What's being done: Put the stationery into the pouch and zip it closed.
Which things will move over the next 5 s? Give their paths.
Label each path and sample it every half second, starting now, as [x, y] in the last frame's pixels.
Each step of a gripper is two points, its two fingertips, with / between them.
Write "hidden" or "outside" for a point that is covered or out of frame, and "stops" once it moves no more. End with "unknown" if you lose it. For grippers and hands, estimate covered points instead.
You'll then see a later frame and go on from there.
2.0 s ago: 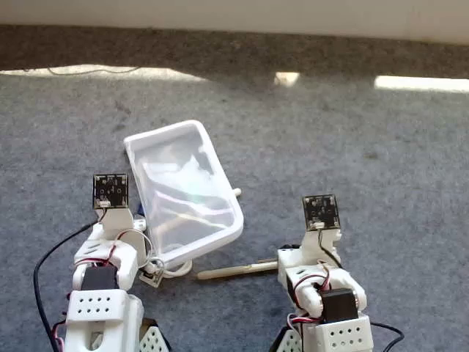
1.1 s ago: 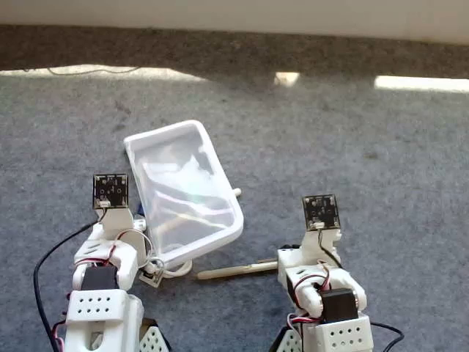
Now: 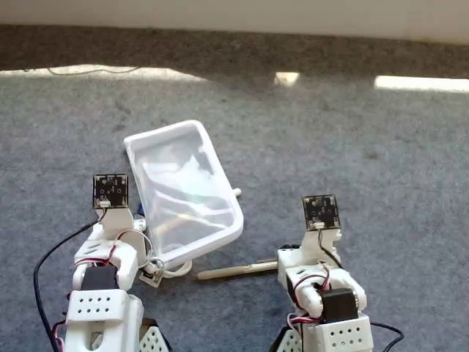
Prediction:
translucent white zipper pouch: [183, 192] [183, 192] [191, 186] [192, 185] [183, 188] [177, 191] [177, 191] [177, 191] [177, 191] [177, 191] [175, 182]
left gripper: [123, 207]/[132, 207] [123, 207]/[132, 207] [141, 208]/[150, 209] [144, 208]/[153, 210] [119, 199]/[128, 202] [95, 195]/[106, 198] [85, 198]/[96, 200] [76, 201]/[86, 202] [72, 202]/[89, 202] [70, 202]/[97, 201] [68, 202]/[91, 202]
right gripper: [287, 246]/[296, 245] [287, 246]/[296, 245] [287, 246]/[296, 245] [287, 246]/[296, 245] [287, 246]/[296, 245] [282, 238]/[290, 236] [272, 224]/[280, 222] [263, 211]/[270, 208] [234, 219]/[242, 215] [198, 244]/[205, 237] [184, 242]/[191, 235]

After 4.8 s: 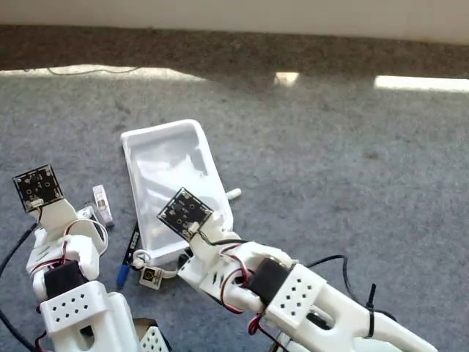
translucent white zipper pouch: [177, 191] [171, 169] [170, 147] [171, 144] [171, 144] [171, 144] [171, 140] [169, 136] stops
pastel pink and green pen: [196, 213] [196, 213] [196, 213] [196, 213] [196, 213] [196, 213] [200, 212] [199, 210] [204, 209] stops
left gripper: [68, 202]/[91, 202] [68, 202]/[91, 202] [61, 205]/[82, 203] [42, 213]/[71, 204] [35, 216]/[70, 202] stops
right gripper: [181, 255]/[188, 249] [188, 221]/[196, 216] [193, 186]/[200, 182] [168, 236]/[177, 221] [149, 238]/[167, 224] [142, 226]/[167, 219] [143, 224]/[169, 217] [144, 220]/[168, 213] [146, 221]/[168, 210] [144, 221]/[166, 209] [143, 223]/[163, 210]

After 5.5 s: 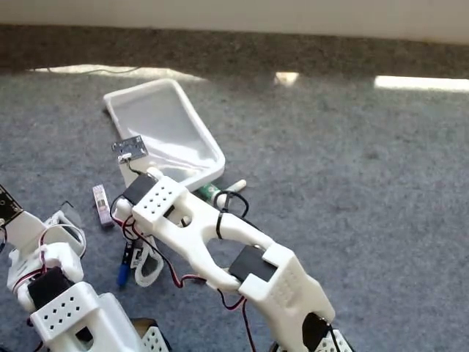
translucent white zipper pouch: [164, 139] [165, 138] [164, 138] [164, 140] [163, 143] [165, 146] [175, 151] [179, 155] [182, 159] stops
right gripper: [141, 224]/[161, 211] [143, 218]/[163, 205] [141, 220]/[160, 207] [142, 224]/[157, 213] [146, 224]/[157, 216] [155, 225]/[162, 219] [183, 230]/[191, 224] [195, 237]/[203, 231] [203, 245]/[210, 239] [199, 253]/[212, 242] [198, 255]/[215, 240]

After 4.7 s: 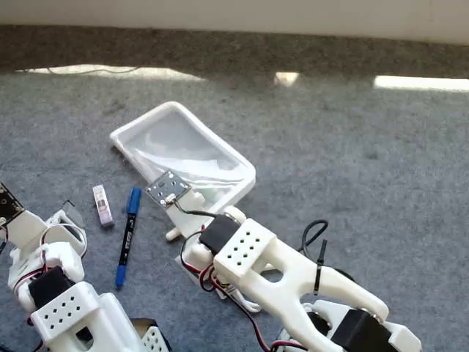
translucent white zipper pouch: [183, 161] [183, 161] [183, 161] [183, 161] [182, 155] [181, 149] [179, 146] [178, 144] [179, 144] [173, 141] [168, 141]
left gripper: [37, 214]/[71, 202] [37, 214]/[71, 202] [37, 214]/[71, 202] [37, 213]/[72, 202] [64, 201]/[109, 194] [91, 189]/[147, 187] [102, 184]/[163, 186] [111, 182]/[170, 185] [121, 180]/[176, 184] [112, 179]/[158, 176] [109, 180]/[136, 177]
right gripper: [195, 257]/[212, 242] [199, 254]/[217, 239] [202, 247]/[210, 241] [202, 247]/[210, 241] [196, 229]/[204, 223] [191, 211]/[199, 205] [181, 194]/[189, 189] [177, 190]/[185, 186] [178, 194]/[187, 189] [180, 194]/[189, 189] [186, 188]/[195, 184]

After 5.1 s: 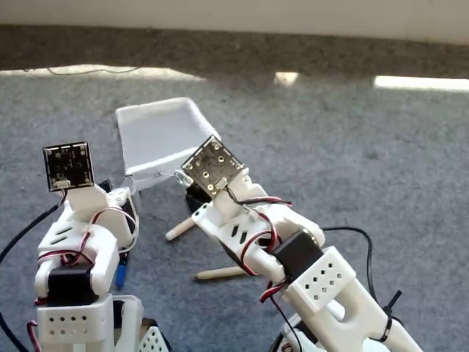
translucent white zipper pouch: [167, 141] [163, 143] [171, 144] [175, 146] [168, 148] [155, 149] [138, 154] [117, 159] [95, 161] stops
left gripper: [109, 180]/[132, 178] [100, 177]/[108, 177] [103, 177]/[128, 177] [109, 176]/[135, 177] [111, 175]/[122, 177] [99, 178]/[108, 179] [83, 183]/[92, 183] [65, 188]/[75, 187] [47, 193]/[56, 191] stops
right gripper: [188, 187]/[196, 183] [200, 177]/[209, 172] [204, 178]/[213, 173] [207, 179]/[216, 173] [208, 177]/[217, 171] [208, 172]/[219, 165] [218, 176]/[236, 167] [215, 180]/[239, 169] [199, 181]/[226, 169] [193, 190]/[220, 175] [198, 191]/[215, 179]

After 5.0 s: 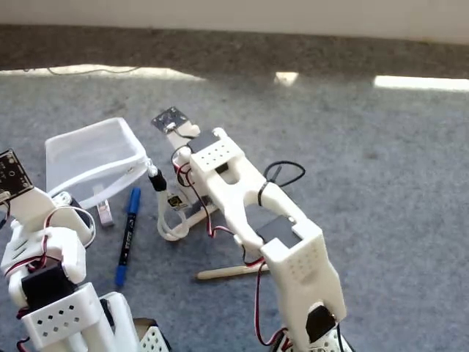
translucent white zipper pouch: [95, 161] [101, 161] [107, 161] [115, 158] [123, 152] [132, 147] [132, 148] [132, 148] [131, 147] [130, 150] [128, 151]
green and white glue stick: hidden hidden [223, 164] [215, 157] [202, 145] [189, 133] [168, 127] [147, 121] [139, 115] [133, 122] [129, 124]
left gripper: [47, 193]/[56, 191] [51, 189]/[60, 187] [54, 185]/[64, 183] [63, 175]/[72, 174] [75, 162]/[84, 162] [86, 149]/[95, 149] stops
right gripper: [198, 191]/[215, 179] [205, 182]/[222, 171] [213, 172]/[230, 164] [205, 161]/[225, 152] [189, 147]/[213, 138] [172, 133]/[200, 125] [152, 125]/[178, 118] [131, 117]/[157, 111] [123, 109]/[148, 102] [116, 117]/[141, 109] [113, 122]/[134, 101]

